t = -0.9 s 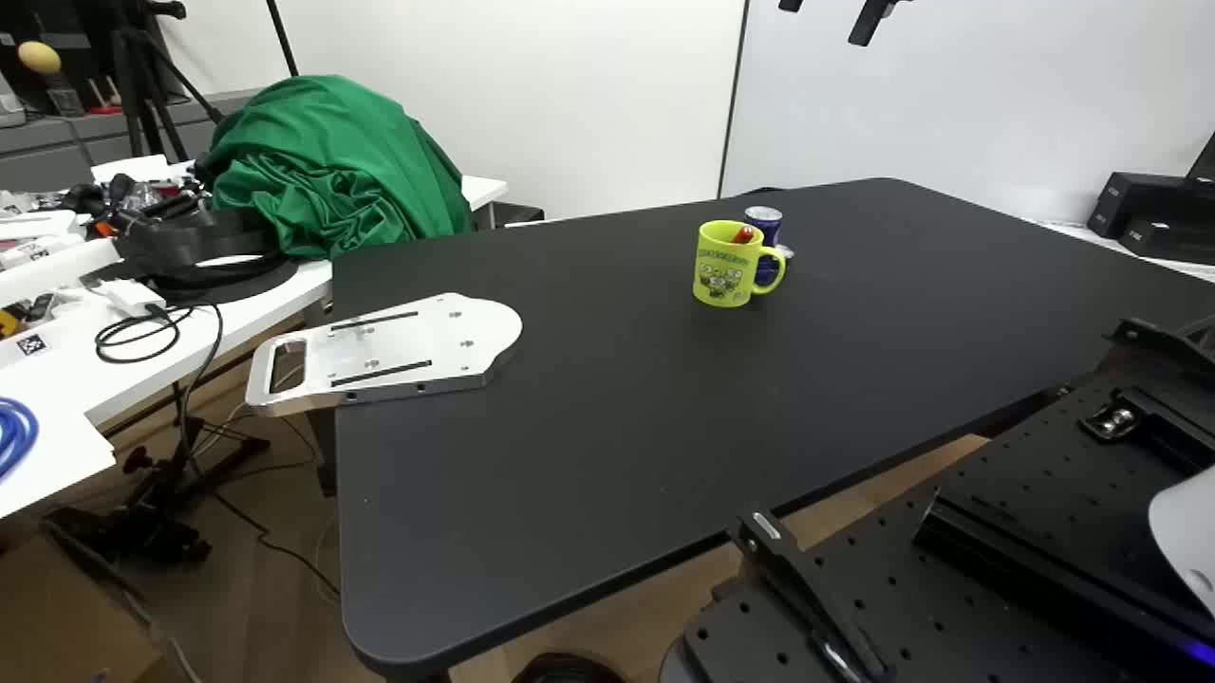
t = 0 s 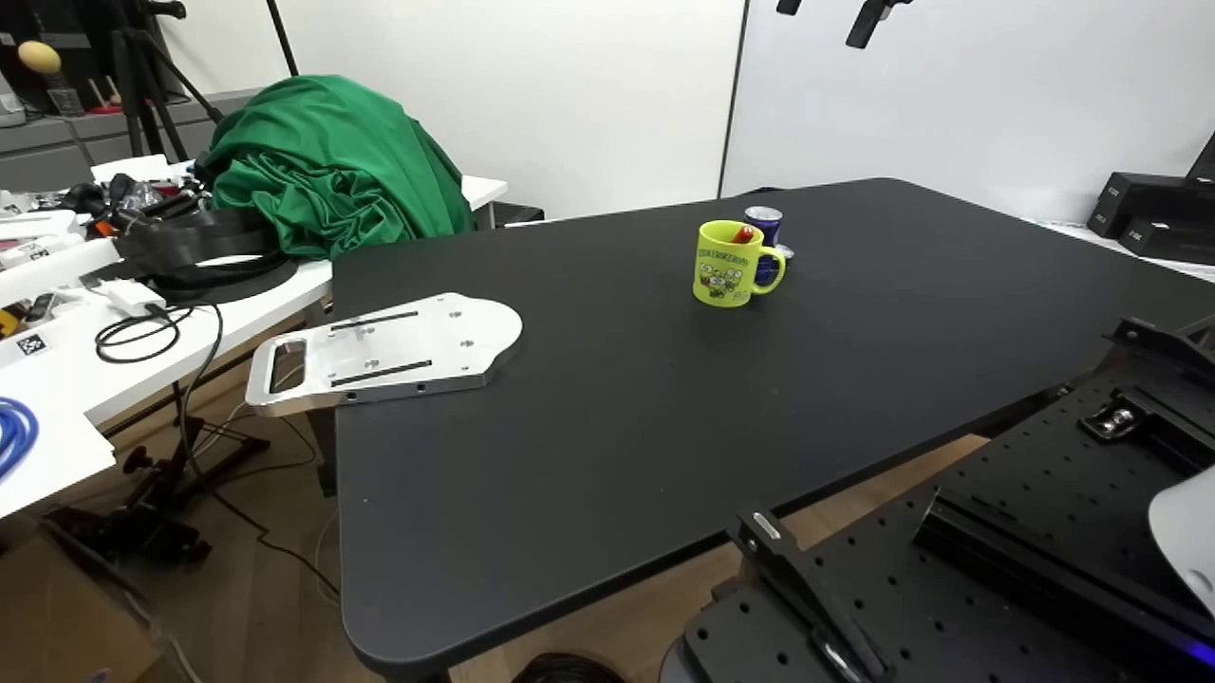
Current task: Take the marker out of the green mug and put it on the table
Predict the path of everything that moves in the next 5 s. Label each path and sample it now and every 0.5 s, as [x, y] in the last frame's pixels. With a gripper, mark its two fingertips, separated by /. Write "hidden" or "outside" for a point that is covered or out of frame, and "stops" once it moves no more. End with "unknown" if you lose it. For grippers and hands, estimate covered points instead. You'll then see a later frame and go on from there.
gripper: [851, 45]/[788, 15] [834, 48]/[772, 23] [832, 113]/[767, 97] [821, 174]/[757, 163] [777, 210]/[711, 202] [766, 223]/[699, 217] [770, 234]/[703, 228] [777, 236]/[711, 231] [769, 241]/[724, 238] [773, 232]/[719, 228] [763, 237]/[734, 235]

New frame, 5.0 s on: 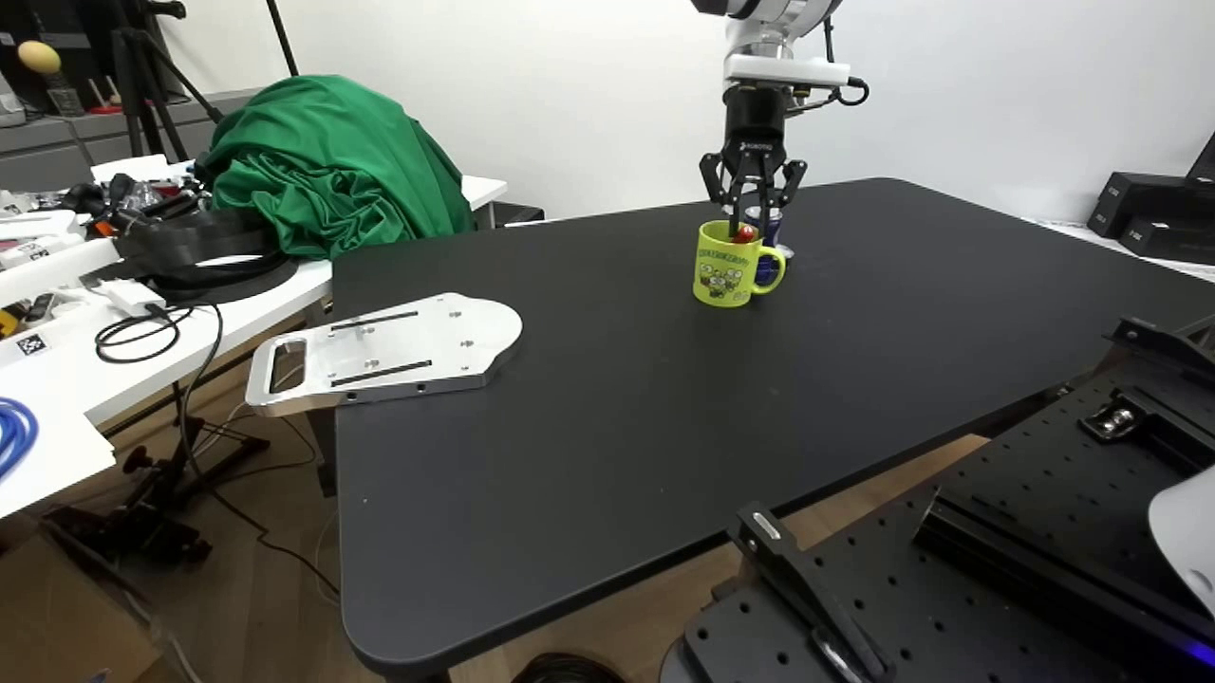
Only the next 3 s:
grey marker with red cap: [727, 262] [731, 257] [725, 221] [695, 169] [646, 185] [633, 260] [651, 328]
gripper: [763, 237]/[734, 235] [760, 237]/[745, 236] [748, 207]/[733, 206] [725, 129]/[710, 126] [667, 173]/[652, 170] [658, 262]/[645, 262] [686, 332]/[661, 336]

